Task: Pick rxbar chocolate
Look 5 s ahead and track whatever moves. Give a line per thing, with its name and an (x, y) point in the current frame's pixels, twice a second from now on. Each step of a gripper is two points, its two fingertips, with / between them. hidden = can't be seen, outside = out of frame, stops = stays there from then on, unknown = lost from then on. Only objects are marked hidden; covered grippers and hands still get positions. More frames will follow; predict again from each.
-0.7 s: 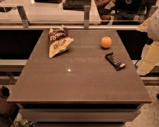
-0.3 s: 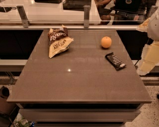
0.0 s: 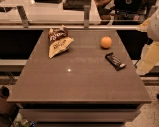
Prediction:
robot gripper: (140, 73)/(137, 29) (134, 75)/(136, 33) (128, 75)/(136, 39) (123, 75)/(137, 44) (119, 74)/(138, 49) (117, 72)/(137, 50) (113, 70)/(136, 52) (109, 68)/(134, 53) (105, 65)/(132, 55) (102, 60)/(128, 52) (101, 61)/(127, 52)

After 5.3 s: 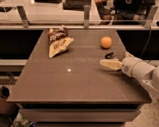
black rxbar chocolate bar: (116, 61) (116, 61) (116, 61) (115, 61) (115, 61) (115, 60) (116, 60) (116, 58) (118, 55) (120, 48) (123, 42)
robot gripper: (101, 62)/(126, 53) (103, 65)/(130, 54) (105, 66)/(131, 55) (105, 66)/(130, 55) (105, 66)/(128, 55) (108, 62)/(121, 56) (110, 61)/(118, 56) (111, 59)/(118, 55) (112, 55)/(119, 51) (115, 49)/(122, 45) (119, 44)/(125, 38)

